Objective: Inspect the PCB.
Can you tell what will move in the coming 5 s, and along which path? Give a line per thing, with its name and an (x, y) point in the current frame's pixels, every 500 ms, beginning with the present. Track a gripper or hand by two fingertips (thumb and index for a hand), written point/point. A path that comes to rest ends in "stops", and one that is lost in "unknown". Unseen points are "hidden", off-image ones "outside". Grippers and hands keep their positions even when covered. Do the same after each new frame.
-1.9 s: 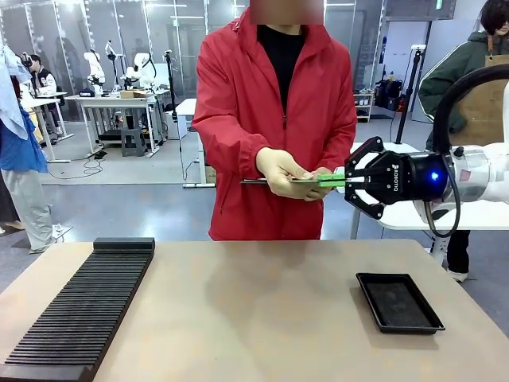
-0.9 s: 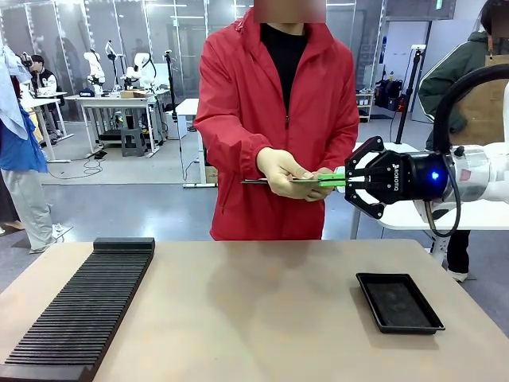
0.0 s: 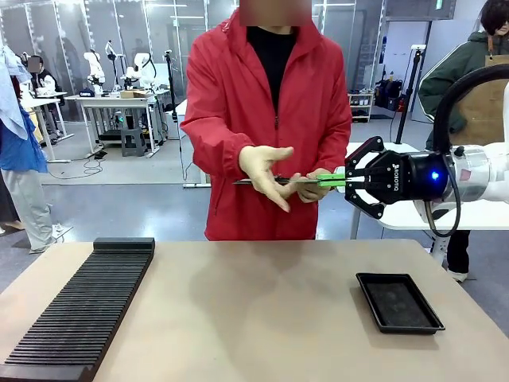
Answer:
green circuit board: (312, 181) (312, 182) (312, 182) (328, 193) (377, 217) (398, 226) (402, 228) (401, 250) (396, 277) (392, 288) (394, 289)
black clipboard: (281, 181) (271, 186) (274, 186) (275, 184) (274, 174) (259, 166) (250, 163) (248, 166) (249, 170) (256, 172) (252, 169)
red pen: hidden hidden hidden (263, 178) (264, 165) (255, 136) (249, 137) (240, 143) (248, 147) (243, 149) (233, 146)
hand on the left: (293, 150)/(289, 210) (262, 150)/(271, 193) (262, 147)/(275, 181) (268, 148)/(272, 165) (271, 164)/(264, 167) (260, 134)/(257, 141) (252, 140)/(254, 143) (242, 149)/(247, 150) (248, 151)/(254, 153) (245, 153)/(250, 154) (237, 149)/(240, 153)
hand on the right: (308, 175)/(289, 186) (298, 177)/(286, 190) (300, 177)/(288, 191) (300, 175)/(289, 189) (300, 167)/(287, 178) (298, 160)/(277, 171) (285, 158)/(265, 168) (277, 160)/(261, 170) (277, 163)/(263, 172) (284, 164)/(269, 175) (284, 164)/(266, 173)
robot's right gripper: (321, 182)/(321, 180) (321, 182)/(321, 180) (321, 182)/(321, 180) (333, 200)/(333, 198) (385, 235)/(385, 233) (405, 246)/(405, 245) (406, 246)/(406, 245) (409, 268)/(408, 267) (403, 294)/(402, 293) (398, 304)/(397, 303) (400, 305)/(395, 302)

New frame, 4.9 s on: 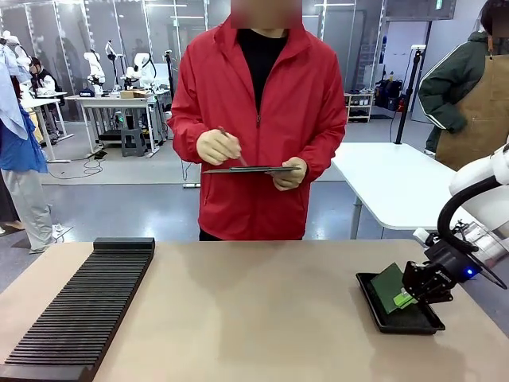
green circuit board: (393, 288) (398, 293) (402, 298) (401, 301) (400, 304) stops
black clipboard: (251, 169) (255, 169) (260, 169) (257, 170) (257, 171) (258, 171) (269, 165) (260, 168) (254, 170) (266, 165) (260, 163)
red pen: (233, 146) (234, 146) (224, 146) (239, 148) (246, 149) (251, 149) (259, 157) (251, 162) (245, 165) (257, 161) (254, 159)
hand on the left: (237, 149)/(240, 153) (237, 148)/(240, 152) (227, 145)/(229, 150) (241, 148)/(246, 153) (251, 148)/(253, 155) (260, 147)/(258, 157) (272, 153)/(262, 158) (263, 160)/(252, 162) (244, 163)/(235, 166) (222, 154)/(224, 167) (219, 153)/(236, 173)
hand on the right: (283, 164)/(266, 173) (285, 163)/(268, 173) (289, 163)/(271, 173) (287, 164)/(269, 174) (287, 165)/(270, 174) (289, 165)/(271, 174) (305, 158)/(280, 171) (293, 159)/(273, 171) (282, 160)/(266, 172) (290, 159)/(272, 169) (287, 159)/(269, 168)
robot's right gripper: (400, 306)/(395, 302) (408, 310)/(390, 297) (420, 307)/(390, 290) (422, 303)/(390, 286) (425, 299)/(392, 283) (425, 301)/(392, 285) (427, 300)/(393, 283) (426, 300)/(393, 283) (428, 298)/(395, 280) (458, 295)/(435, 263) outside

